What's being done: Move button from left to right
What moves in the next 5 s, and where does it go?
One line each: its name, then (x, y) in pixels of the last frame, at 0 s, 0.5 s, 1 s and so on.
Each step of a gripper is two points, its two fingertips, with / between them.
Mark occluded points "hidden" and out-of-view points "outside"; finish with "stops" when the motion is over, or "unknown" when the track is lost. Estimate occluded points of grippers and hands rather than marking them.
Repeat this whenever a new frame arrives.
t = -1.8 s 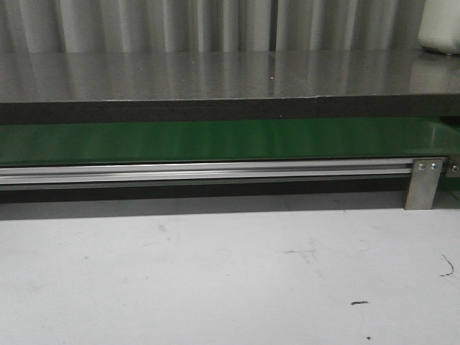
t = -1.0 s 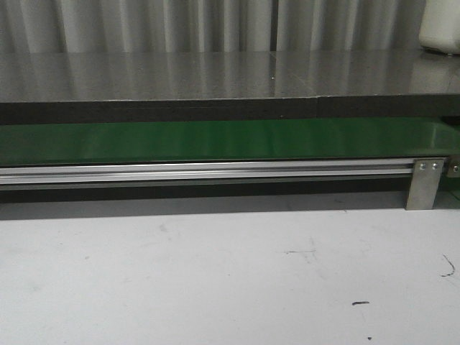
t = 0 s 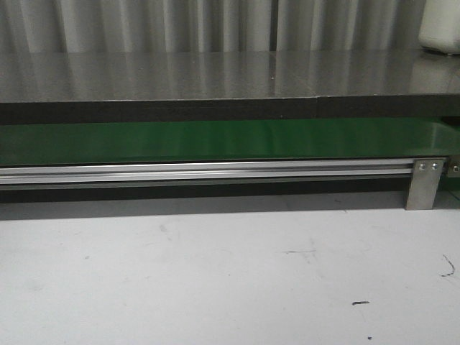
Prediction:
black push button with orange cap: hidden hidden (14, 130) (37, 132) (68, 132) (101, 131) (133, 130) (166, 130) (198, 129) (231, 128) (262, 128)

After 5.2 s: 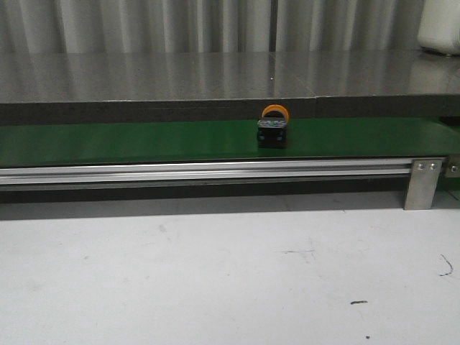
black push button with orange cap: (273, 127) (306, 126) (335, 125) (365, 124) (376, 125) hidden hidden hidden hidden hidden hidden
black robot gripper: outside outside (447, 30)/(459, 37) (351, 98)/(408, 104) (356, 122)/(389, 120) outside outside outside outside outside outside

